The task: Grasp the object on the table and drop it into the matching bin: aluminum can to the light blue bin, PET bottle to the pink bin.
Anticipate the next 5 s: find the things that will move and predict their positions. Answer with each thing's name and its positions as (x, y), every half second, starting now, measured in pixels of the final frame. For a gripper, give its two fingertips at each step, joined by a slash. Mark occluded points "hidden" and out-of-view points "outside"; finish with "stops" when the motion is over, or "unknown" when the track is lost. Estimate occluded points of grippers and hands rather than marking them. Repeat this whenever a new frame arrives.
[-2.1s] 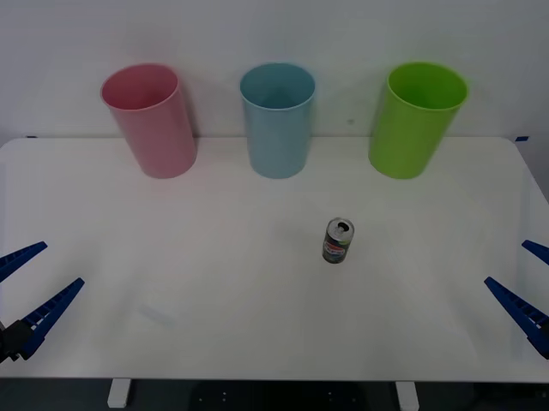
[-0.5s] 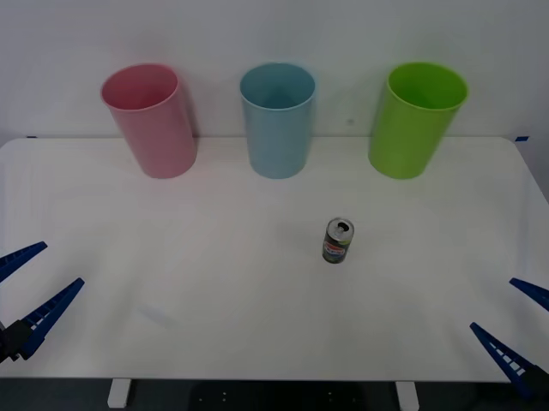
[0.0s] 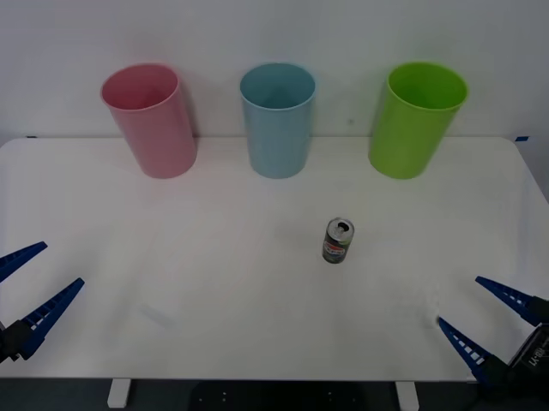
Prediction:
robot's right gripper: (442, 319)/(477, 282) (410, 308)/(443, 273) (377, 294)/(411, 262) (352, 279)/(389, 251) (336, 273)/(373, 246) (329, 264)/(366, 238) (320, 254)/(359, 230) (313, 249)/(352, 225) (308, 244)/(345, 220) (307, 243)/(344, 219) (320, 233)/(330, 227)

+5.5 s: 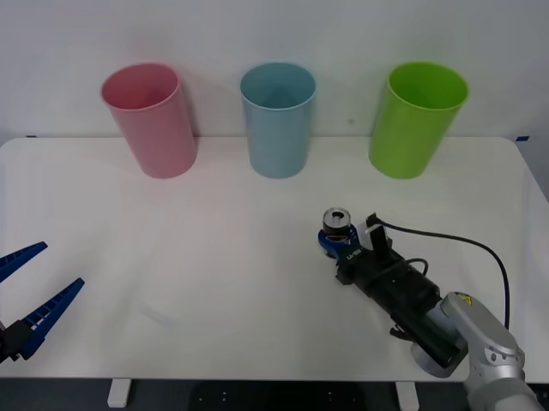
black aluminum soda can: (335, 233) (339, 210) (347, 175) (359, 142) (357, 108) (336, 81) (315, 55) (296, 36) (286, 37) (279, 63) hidden
robot's right gripper: (325, 227)/(327, 225) (325, 204)/(328, 203) (329, 168)/(331, 166) (342, 137)/(344, 136) (343, 94)/(345, 93) (328, 56)/(330, 55) (299, 38)/(302, 37) (282, 29)/(285, 29) (270, 32)/(274, 32) (265, 33)/(277, 32) (247, 35)/(295, 31)

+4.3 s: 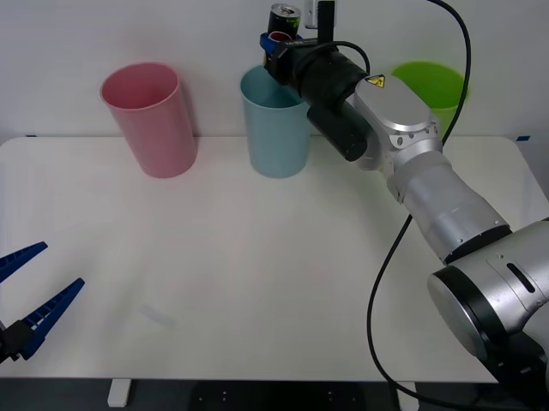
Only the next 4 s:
black aluminum soda can: (281, 38) (276, 88) hidden hidden hidden hidden hidden hidden hidden
robot's right gripper: (270, 33)/(273, 32) (254, 34)/(288, 32) (250, 38)/(297, 32) (268, 52)/(313, 43) (299, 85)/(340, 67) (343, 129)/(381, 104) (393, 178)/(428, 146) (440, 234)/(472, 196) (469, 279)/(501, 238)

